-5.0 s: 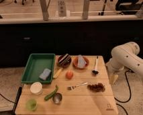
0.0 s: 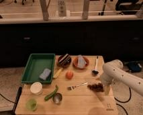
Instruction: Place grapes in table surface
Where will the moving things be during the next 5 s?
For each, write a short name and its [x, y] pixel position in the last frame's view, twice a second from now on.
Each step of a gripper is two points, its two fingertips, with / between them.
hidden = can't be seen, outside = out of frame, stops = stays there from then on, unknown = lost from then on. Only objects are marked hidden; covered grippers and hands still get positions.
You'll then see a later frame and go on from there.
bunch of dark red grapes: [97, 87] [97, 88] [97, 88] [97, 89] [97, 89] [97, 89] [97, 90] [97, 90] [97, 90] [95, 91] [93, 92]
robot's right gripper: [106, 95]/[97, 81] [106, 95]/[97, 82] [106, 95]/[97, 82] [106, 96]/[97, 83] [106, 96]/[97, 83] [105, 95]/[98, 85] [103, 93]/[99, 88] [102, 90]/[101, 89] [101, 89]/[100, 88] [97, 90]/[96, 89] [93, 91]/[92, 90]

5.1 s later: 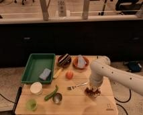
bunch of dark red grapes: [93, 92] [92, 92] [92, 92] [91, 93] [91, 93] [90, 93] [90, 94] [89, 94] [89, 94] stops
robot's right gripper: [93, 91]/[92, 90] [94, 89]/[93, 88] [95, 87]/[94, 86] [93, 87]/[92, 86] [91, 89]/[89, 88] [89, 91]/[88, 90] [89, 92]/[88, 92] [89, 93]/[88, 92] [90, 93]/[89, 93] [90, 94]/[89, 93] [91, 95]/[89, 93]

